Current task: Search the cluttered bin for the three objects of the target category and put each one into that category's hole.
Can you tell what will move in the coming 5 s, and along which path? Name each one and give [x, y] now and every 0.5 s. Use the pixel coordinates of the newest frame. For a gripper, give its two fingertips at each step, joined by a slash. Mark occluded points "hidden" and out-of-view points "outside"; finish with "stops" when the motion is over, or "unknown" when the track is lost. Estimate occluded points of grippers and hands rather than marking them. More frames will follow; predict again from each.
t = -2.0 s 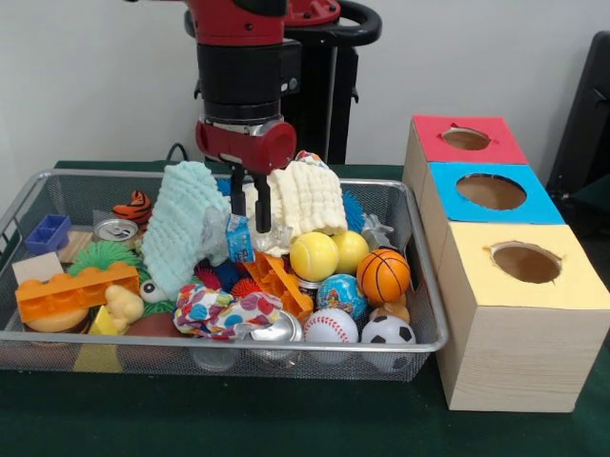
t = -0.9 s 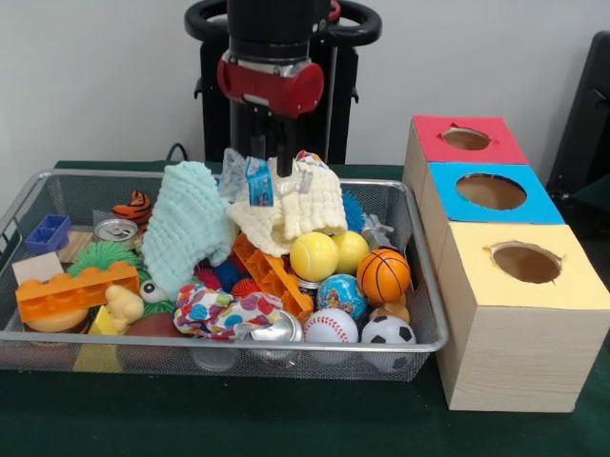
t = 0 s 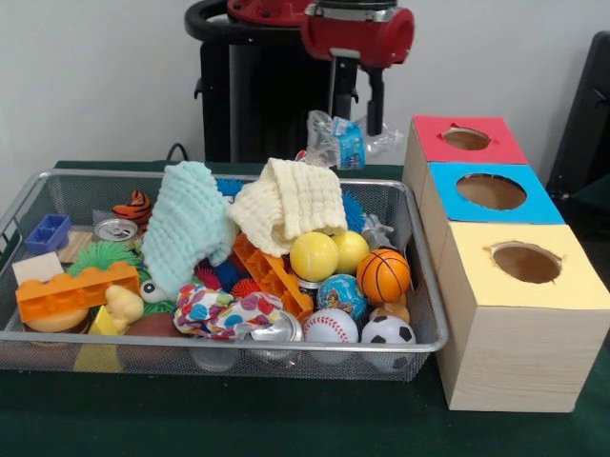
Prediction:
crushed clear plastic bottle with blue label: [351, 142] [411, 160] [437, 174] [446, 194] [459, 203] [476, 198] [518, 167] [559, 130] [564, 120] stops
gripper: [361, 131]/[345, 128] [419, 149]/[402, 146] [445, 163]/[429, 160] [456, 182]/[441, 179] [462, 200]/[448, 198] [475, 195]/[461, 193] [533, 150]/[517, 151] [578, 105]/[561, 107] [577, 97]/[562, 101] [573, 102]/[559, 104] [572, 99]/[557, 102]

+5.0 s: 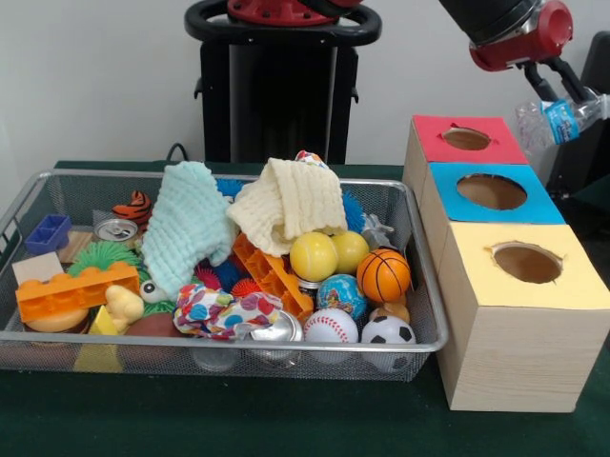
crushed clear plastic bottle with blue label: [560, 122] [553, 114] [536, 167] hidden hidden hidden hidden hidden hidden hidden hidden
gripper: [572, 99]/[558, 102] [564, 92]/[549, 95] [555, 88]/[551, 88] [549, 90]/[549, 90] [541, 96]/[541, 96] [504, 119]/[504, 119] [449, 129]/[449, 129] [374, 134]/[371, 133] [361, 138]/[330, 128] [313, 144]/[285, 134] [294, 169]/[268, 157]

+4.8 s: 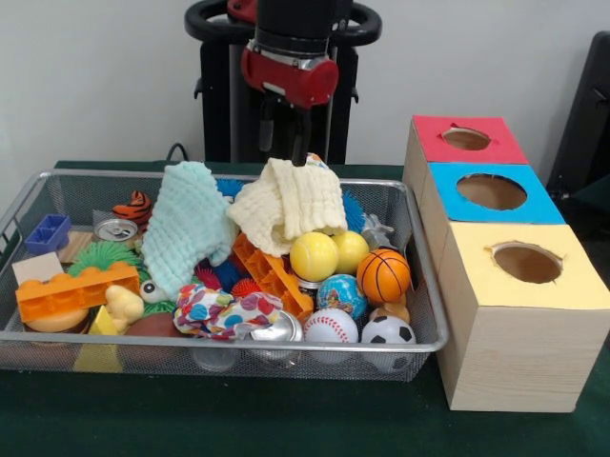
cream cloth: [290, 205] [290, 205] [290, 205] [290, 205] [290, 205] [289, 209] [290, 213] [291, 216] stops
gripper: [289, 159]/[263, 147] [295, 175]/[269, 163] [288, 183]/[263, 171] [298, 190]/[272, 178] [298, 201]/[270, 190] [308, 217]/[278, 207] [319, 239]/[289, 230] [320, 240]/[290, 232] [333, 243]/[303, 235] [336, 246]/[307, 239] [341, 245]/[312, 239]

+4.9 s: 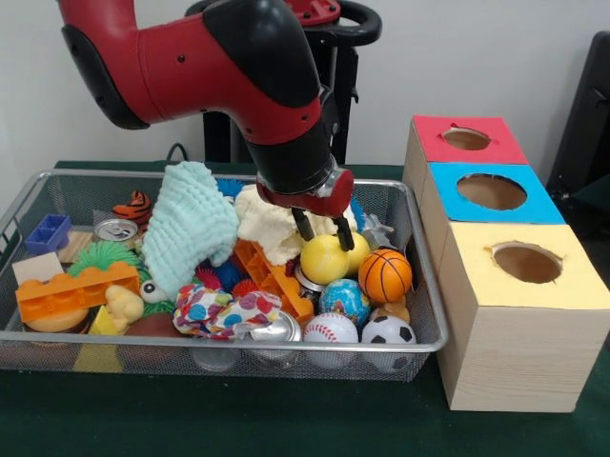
gripper: [338, 246]/[309, 239] [350, 240]/[321, 234] [371, 220]/[342, 217] [376, 217]/[346, 214] [399, 205]/[367, 203] [409, 194]/[375, 191] [400, 176]/[367, 171] [385, 164]/[351, 156] [368, 163]/[335, 154] [357, 162]/[324, 152] [334, 177]/[302, 165]

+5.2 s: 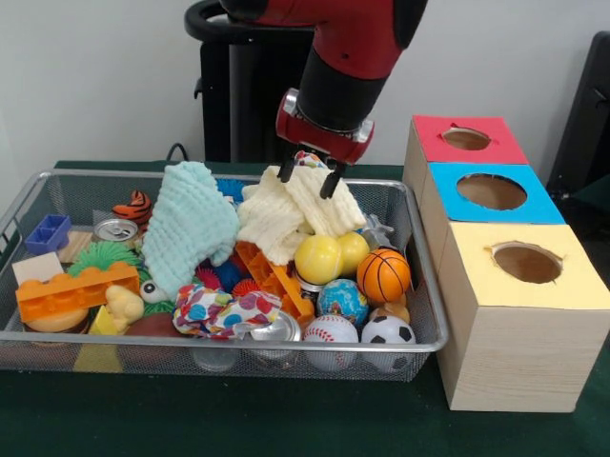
cream cloth: [296, 209] [296, 212] [295, 211] [294, 213] [293, 214] [288, 214] [280, 205] [269, 181] [273, 156] [276, 169] [278, 175]
gripper: [315, 190]/[284, 179] [314, 220]/[284, 210] [310, 222]/[281, 212] [301, 226]/[279, 219] [287, 223]/[287, 223] [279, 219]/[279, 219] [267, 196]/[267, 196] [250, 143]/[250, 143] [255, 98]/[255, 98] [263, 115]/[263, 115] [264, 120]/[264, 120]

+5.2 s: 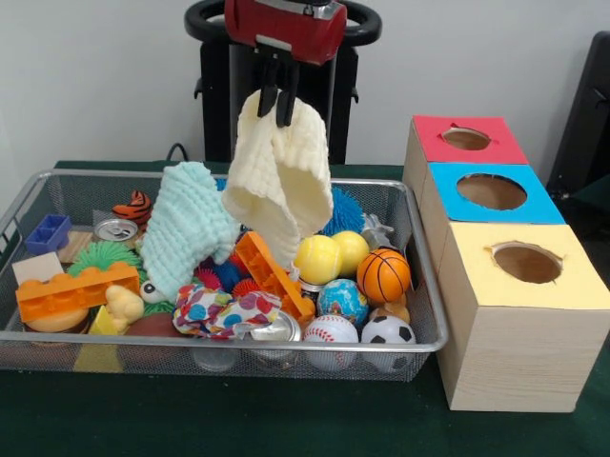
cream cloth: [279, 175] [293, 190] [306, 219] [313, 226] [318, 226] [324, 228] [328, 229] [329, 238] [324, 254] stops
gripper: [267, 120]/[267, 120] [285, 134]/[285, 134] [290, 171]/[290, 171] [302, 176]/[302, 176] [306, 176]/[306, 176] [323, 179]/[323, 179] [334, 183]/[334, 183] [335, 183]/[335, 183] [352, 185]/[318, 181] [353, 185]/[319, 180] [338, 164]/[303, 158]

